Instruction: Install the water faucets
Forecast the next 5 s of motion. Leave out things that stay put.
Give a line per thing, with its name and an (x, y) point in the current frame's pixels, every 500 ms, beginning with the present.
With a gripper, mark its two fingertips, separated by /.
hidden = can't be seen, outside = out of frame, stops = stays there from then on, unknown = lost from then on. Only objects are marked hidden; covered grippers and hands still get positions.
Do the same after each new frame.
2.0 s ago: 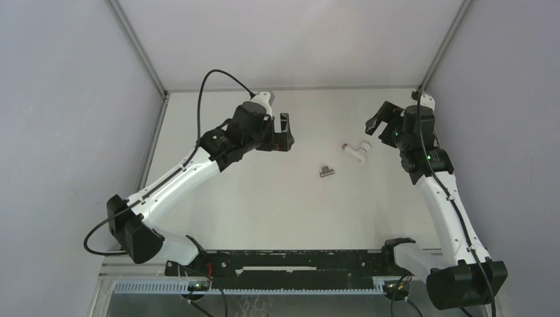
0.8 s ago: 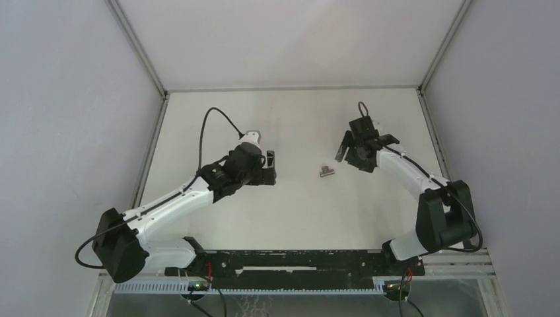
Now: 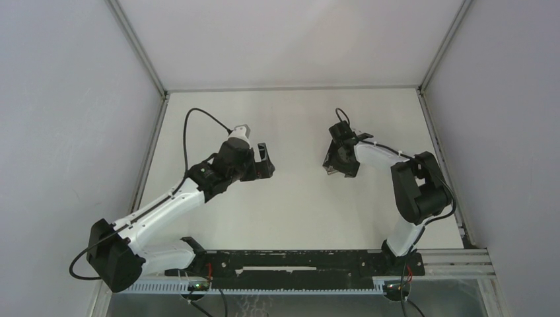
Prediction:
small metal tee fitting: (333, 170) (333, 169) (333, 169) (333, 170) hidden hidden hidden hidden hidden (304, 175) (304, 174)
robot's left gripper: (249, 170)/(273, 167) (250, 183)/(273, 184) (246, 184)/(269, 186) (247, 186)/(270, 188) (245, 185)/(269, 187) (223, 172)/(244, 162) (200, 186)/(218, 170) (198, 186)/(216, 170) (197, 186)/(215, 170) (199, 185)/(218, 170) (233, 189)/(255, 181)
robot's right gripper: (329, 169)/(345, 175) (335, 163)/(347, 169) (331, 164)/(342, 168) (328, 168)/(335, 173) (333, 172)/(333, 172) (316, 171)/(316, 171) (316, 176)/(316, 176) (310, 179)/(311, 178) (303, 184)/(308, 179) (298, 169)/(311, 165) (308, 174)/(319, 174)

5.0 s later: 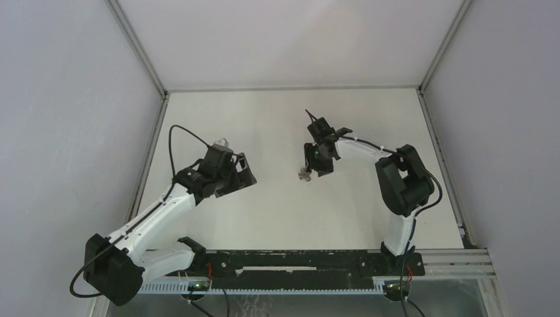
small metal tee fitting: (304, 174) (299, 171) (295, 168) (295, 167) (295, 167) (295, 167) (296, 168) (292, 172) (287, 184) stops
robot's left gripper: (233, 188)/(255, 180) (232, 184)/(253, 175) (231, 183)/(252, 174) (230, 183)/(252, 174) (230, 183)/(252, 174) (229, 183)/(251, 174) (230, 183)/(252, 174) (256, 180)/(272, 172) (275, 177)/(285, 172) (283, 184)/(289, 180) (287, 183)/(288, 183)
robot's right gripper: (307, 174)/(319, 174) (300, 168)/(309, 170) (296, 165)/(305, 167) (294, 169)/(308, 165) (289, 175)/(300, 163) (293, 174)/(304, 162) (295, 171)/(301, 164) (289, 175)/(294, 165) (285, 192)/(289, 180) stops

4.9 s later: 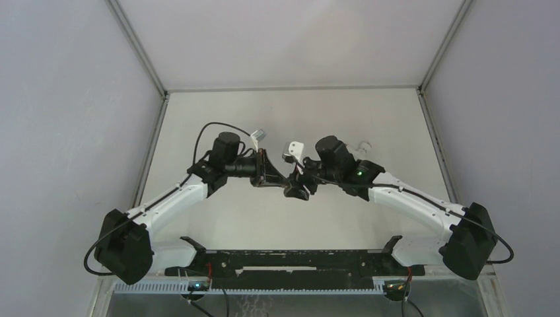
small metal tee fitting: (288, 186) (285, 174) (284, 165) (283, 165) (283, 163) (283, 162) (284, 157) (289, 152) (287, 170) stops
robot's left gripper: (287, 183)/(288, 183) (284, 169)/(285, 169) (283, 161)/(283, 162) (283, 161)/(283, 161) (282, 161)/(282, 162) (281, 159)/(281, 160) (277, 161)/(281, 163) (226, 163)/(243, 155) (198, 178)/(220, 168) (200, 179)/(223, 170) (202, 180)/(224, 170)
robot's right gripper: (286, 192)/(290, 179) (312, 160)/(319, 155) (298, 160)/(295, 160) (285, 172)/(282, 172) (281, 172)/(279, 172) (278, 171)/(277, 171) (281, 166)/(280, 166) (281, 154)/(285, 154) (288, 171)/(292, 171) (290, 169)/(293, 169) (286, 167)/(296, 167)

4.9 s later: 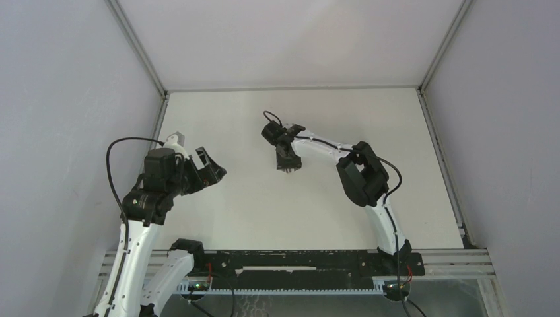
small metal tee fitting: (287, 168) (288, 167) (292, 167) (295, 167) (296, 167) (297, 166) (299, 169) hidden hidden hidden hidden
robot's left gripper: (202, 180)/(224, 170) (203, 180)/(225, 171) (203, 180)/(225, 171) (203, 179)/(225, 170) (205, 179)/(226, 170) (206, 178)/(227, 169) (207, 178)/(228, 169) (207, 179)/(228, 171) (200, 179)/(222, 169) (188, 181)/(211, 168) (191, 180)/(213, 167)
robot's right gripper: (287, 168)/(296, 168) (289, 163)/(294, 163) (293, 166)/(297, 165) (296, 166)/(302, 166) (294, 164)/(302, 164) (297, 165)/(305, 167) (295, 169)/(301, 171) (305, 168)/(305, 168) (310, 160)/(310, 160) (312, 165)/(312, 165) (307, 168)/(309, 166)

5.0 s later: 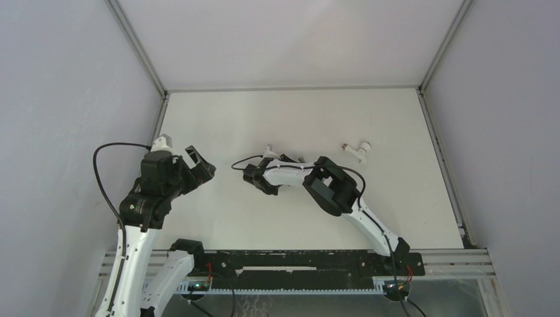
small metal tee fitting: hidden hidden hidden hidden (298, 171) (296, 172) (294, 163) (291, 151) stops
robot's left gripper: (191, 180)/(213, 167) (192, 179)/(214, 166) (192, 179)/(215, 166) (192, 178)/(215, 166) (193, 178)/(215, 166) (195, 177)/(216, 165) (195, 177)/(217, 165) (195, 177)/(217, 165) (195, 177)/(217, 165) (219, 178)/(244, 173) (218, 173)/(243, 168)
robot's right gripper: (307, 169)/(309, 166) (306, 170)/(309, 166) (303, 170)/(307, 166) (287, 173)/(298, 165) (293, 169)/(304, 163) (295, 171)/(299, 169) (296, 162)/(296, 162) (293, 151)/(294, 151) (290, 147)/(302, 146) (361, 133)/(371, 138) (360, 146)/(369, 151)

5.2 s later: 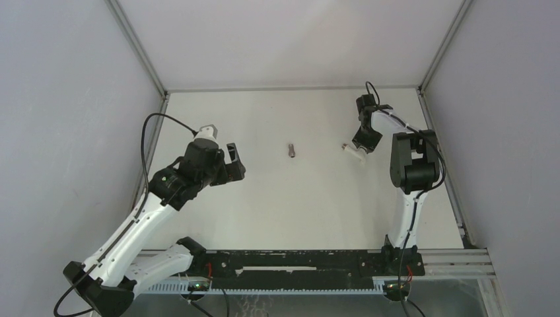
white plastic faucet: (357, 151) (348, 154) (324, 160) (301, 166) (301, 170) (302, 170) (301, 166) (298, 164) stops
robot's left gripper: (218, 173)/(244, 168) (236, 164)/(260, 162) (265, 163)/(286, 163) (281, 167)/(293, 167) (282, 172)/(293, 171) (275, 170)/(290, 168) (282, 175)/(293, 172) (287, 170)/(293, 167) (289, 169)/(291, 168) (285, 167)/(286, 168) (285, 164)/(286, 165)
robot's right gripper: (360, 148)/(368, 152) (354, 152)/(362, 156) (305, 154)/(314, 155) (297, 160)/(306, 160) (299, 161)/(308, 161) (302, 164)/(310, 165) (300, 157)/(306, 158) (296, 157)/(303, 158) (296, 157)/(306, 160) (309, 166)/(310, 164) (296, 167)/(295, 163)

